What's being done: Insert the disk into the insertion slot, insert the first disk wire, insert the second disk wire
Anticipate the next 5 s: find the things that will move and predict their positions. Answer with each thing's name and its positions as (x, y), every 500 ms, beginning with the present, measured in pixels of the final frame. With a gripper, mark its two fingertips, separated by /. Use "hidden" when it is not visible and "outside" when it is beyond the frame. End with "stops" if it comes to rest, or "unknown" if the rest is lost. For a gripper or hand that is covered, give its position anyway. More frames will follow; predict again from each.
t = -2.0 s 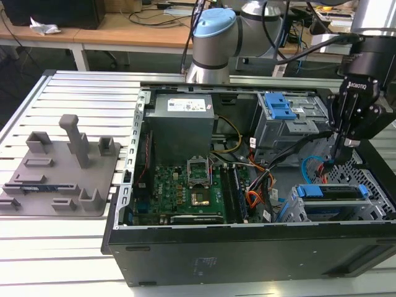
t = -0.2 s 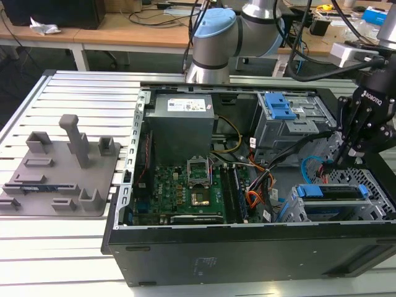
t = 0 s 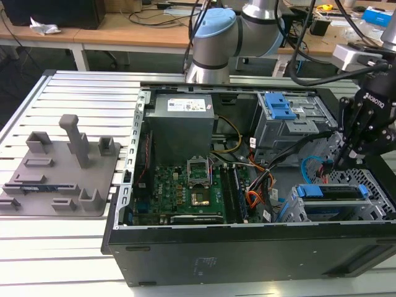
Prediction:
red and orange disk power cable: (326, 171) (329, 172) (331, 172) (333, 173) stops
gripper: (341, 162)/(343, 164) (343, 166)/(345, 169) (345, 169)/(347, 172) (347, 167)/(349, 170) (351, 165)/(353, 168) (354, 172)/(357, 175) (354, 172)/(356, 175) (352, 170)/(354, 173) stops

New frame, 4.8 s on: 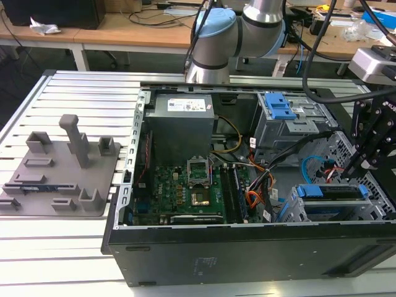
gripper: (351, 169)/(353, 172) (351, 169)/(353, 172) (351, 170)/(353, 173) (351, 170)/(353, 173) (351, 170)/(353, 174) (350, 171)/(353, 174) (350, 172)/(352, 176) (350, 173)/(352, 176) (350, 175)/(352, 178) stops

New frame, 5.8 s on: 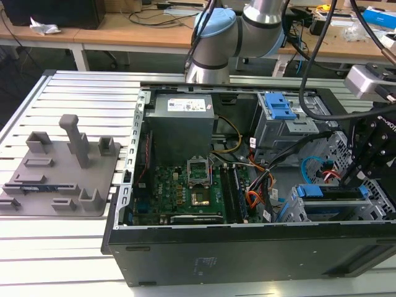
gripper: (347, 179)/(349, 182) (346, 181)/(347, 184) (344, 183)/(346, 186) (347, 174)/(353, 184) (353, 155)/(368, 177) (356, 151)/(372, 173) (356, 151)/(372, 173) (356, 151)/(372, 173) (356, 151)/(372, 173) (356, 151)/(372, 172) (352, 150)/(368, 171)

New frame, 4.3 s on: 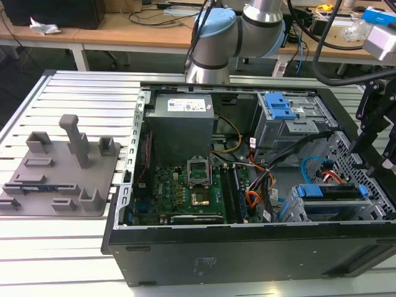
gripper: (356, 151)/(372, 173) (356, 150)/(373, 171) (345, 150)/(360, 171) (327, 148)/(337, 163) (326, 150)/(335, 162) (327, 154)/(336, 165) (328, 156)/(338, 167) (327, 158)/(337, 169) (325, 157)/(335, 167) (325, 159)/(332, 166) (324, 160)/(331, 167)

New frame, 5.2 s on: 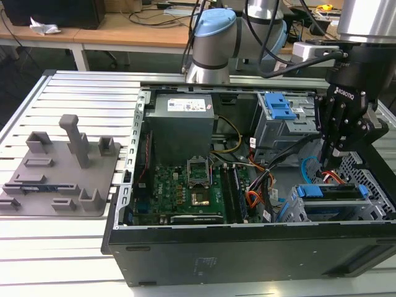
gripper: (324, 160)/(330, 166) (325, 162)/(327, 164) (326, 162)/(328, 164) (327, 162)/(330, 164) (323, 158)/(325, 160) (320, 153)/(322, 156) (324, 160)/(325, 163) (331, 170)/(333, 173) (334, 169)/(336, 172) (334, 168)/(336, 171) (336, 172)/(338, 175)

